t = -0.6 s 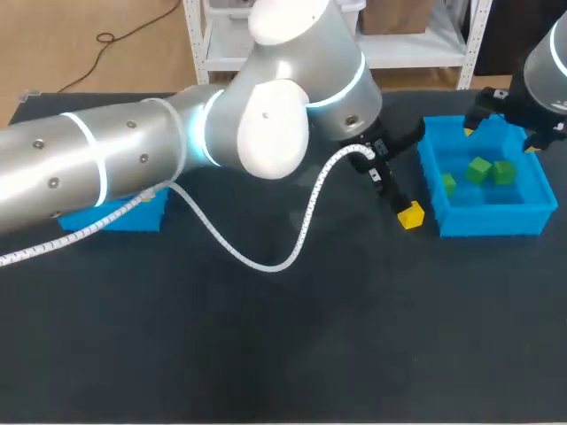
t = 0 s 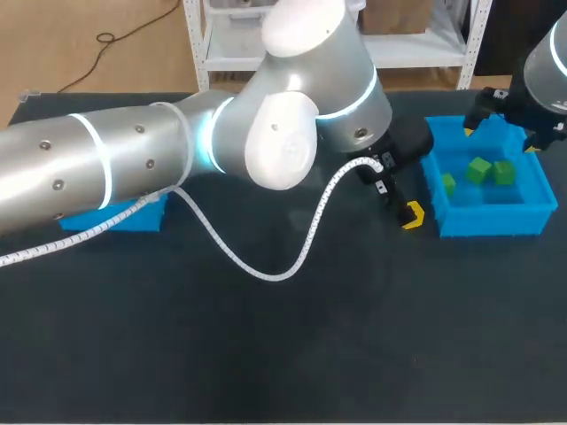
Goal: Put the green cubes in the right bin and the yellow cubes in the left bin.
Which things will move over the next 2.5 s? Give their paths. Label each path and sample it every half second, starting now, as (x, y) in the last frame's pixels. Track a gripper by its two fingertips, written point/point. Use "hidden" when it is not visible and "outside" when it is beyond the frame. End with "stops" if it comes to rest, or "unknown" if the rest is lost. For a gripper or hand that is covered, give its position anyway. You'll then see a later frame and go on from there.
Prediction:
yellow cube: (410, 215) (410, 215) (411, 216) (408, 204) (333, 114) (193, 82)
robot's left gripper: (391, 186)/(409, 223) (397, 188)/(416, 225) (403, 192)/(421, 227) (408, 198)/(415, 211) (331, 106)/(341, 118) (185, 75)/(200, 83)

